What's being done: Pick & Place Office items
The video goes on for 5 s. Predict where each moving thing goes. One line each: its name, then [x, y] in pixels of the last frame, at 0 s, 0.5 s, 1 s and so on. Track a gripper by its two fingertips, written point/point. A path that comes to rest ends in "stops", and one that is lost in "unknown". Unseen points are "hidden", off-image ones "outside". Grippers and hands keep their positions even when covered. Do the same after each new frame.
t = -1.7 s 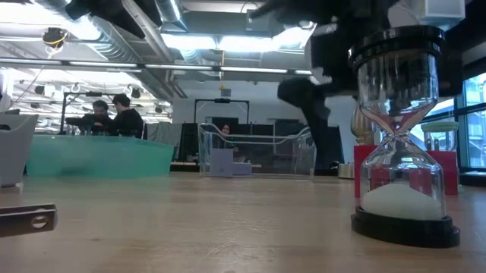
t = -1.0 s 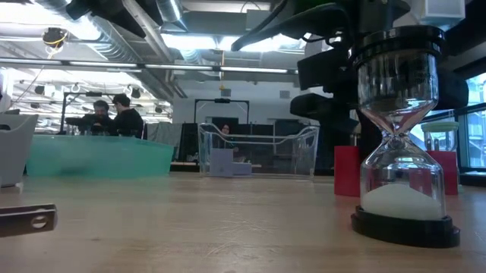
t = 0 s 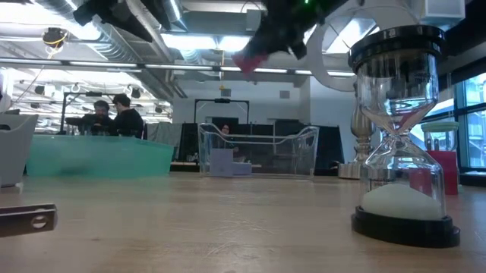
small red box: [250, 59] [264, 119] [277, 143] [283, 147] [282, 158] [279, 164] stops
robot's left gripper: [154, 40]/[171, 31] [158, 48]/[175, 44] [156, 62]/[171, 63] [152, 71]/[167, 73] [153, 71]/[167, 73] [153, 71]/[166, 73] [153, 70]/[167, 73] [173, 68]/[188, 66] [183, 68]/[199, 63] stops
robot's right gripper: [245, 57]/[250, 61] [252, 119]/[258, 121] [273, 140]/[281, 142] [277, 145]/[285, 147] [275, 146]/[285, 148] [267, 117]/[281, 121] [329, 41]/[336, 52] [421, 70]/[429, 83] [437, 108]/[452, 117] [420, 128]/[442, 136] [422, 139]/[436, 144]

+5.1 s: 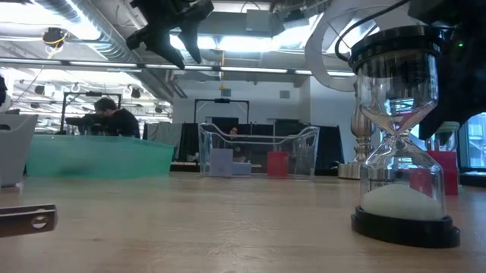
mint green hourglass: [441, 157] [373, 72] hidden hidden hidden hidden hidden hidden [192, 68] [128, 111] [124, 128]
robot's left gripper: [185, 68]/[200, 63] [227, 28]/[236, 24] outside outside outside outside outside outside [173, 61]/[183, 56] [117, 101]/[129, 102] [119, 125]/[129, 126]
robot's right gripper: [423, 139]/[436, 143] [361, 58]/[372, 69] outside outside outside outside outside outside outside outside outside

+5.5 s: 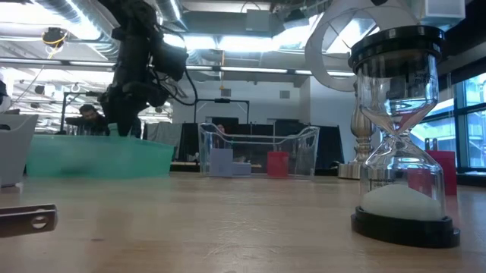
mint green hourglass: [120, 146] [137, 136] [137, 133] [131, 144] [130, 150] stops
red box with metal pieces: [434, 173] [434, 173] [434, 173] [434, 173] [434, 173] [434, 173] [434, 173] [434, 173] [434, 173] [395, 136] [330, 74]
robot's left gripper: [114, 139]/[122, 139] [126, 130]/[135, 129] [134, 123]/[143, 121] [124, 130]/[133, 130] [129, 118]/[140, 118] [187, 82]/[199, 72] [233, 48]/[248, 25] [238, 32]/[257, 4] [237, 33]/[256, 7] [238, 35]/[255, 12] [234, 33]/[249, 14]
robot's right gripper: outside outside outside outside outside outside/[407, 18] [464, 53]/[409, 75] [453, 133]/[398, 135] [450, 179]/[406, 171] [444, 181]/[432, 180] [328, 82]/[326, 86]

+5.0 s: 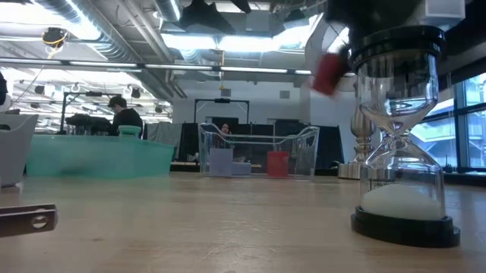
red box with metal pieces: [330, 74] [276, 62] [277, 102] [279, 129] [281, 133] [283, 135] [284, 142] [277, 159] [275, 164] stops
robot's left gripper: [234, 33]/[249, 14] [208, 13]/outside [187, 18]/[197, 8] [185, 19]/[195, 11] [183, 21]/[193, 14] [183, 21]/[192, 14] [182, 24]/[192, 18] [181, 25]/[191, 20] [181, 25]/[191, 20] [185, 29]/[196, 19] [194, 48]/[209, 37]
robot's right gripper: [328, 82]/[326, 86] [267, 71]/[273, 76] [271, 126]/[278, 129] [270, 132]/[278, 137] [273, 136]/[281, 140] [276, 138]/[284, 141] [281, 141]/[288, 143] [278, 140]/[290, 144] [272, 95]/[283, 103] [367, 75]/[360, 88] [468, 94]/[417, 110]

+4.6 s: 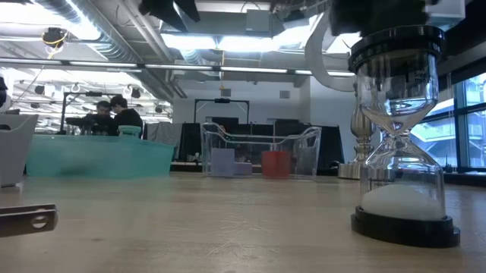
flat grey box: hidden hidden hidden hidden hidden hidden [291, 121] [297, 135] [301, 146] [297, 164] [295, 171]
robot's left gripper: [186, 32]/[198, 22] [196, 52]/[211, 41] [202, 68]/[219, 59] [202, 69]/[220, 60] [199, 64]/[216, 57] [194, 49]/[209, 42] [193, 48]/[205, 43] [191, 46]/[202, 45] [188, 49]/[200, 49] stops
robot's right gripper: [386, 75]/[374, 90] outside/[429, 118] outside/[475, 173] outside [381, 107]/[375, 106] [282, 86]/[288, 90] [286, 125]/[294, 128] [294, 131]/[302, 134] [294, 144]/[302, 146] [287, 141]/[301, 144] [295, 68]/[304, 81]

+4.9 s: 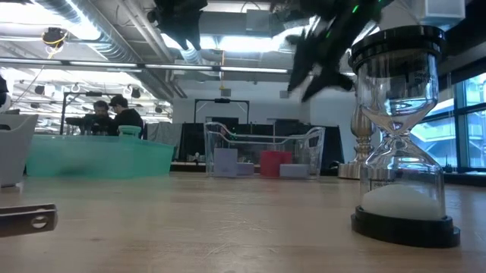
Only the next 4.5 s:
robot's left gripper: [187, 50]/[199, 50] [187, 50]/[200, 49] [185, 51]/[202, 48] [186, 51]/[202, 48] [186, 51]/[202, 49] [188, 55]/[204, 53] [187, 58]/[203, 57] stops
robot's right gripper: [288, 92]/[300, 101] [414, 27]/[411, 51] outside outside outside outside outside outside outside outside

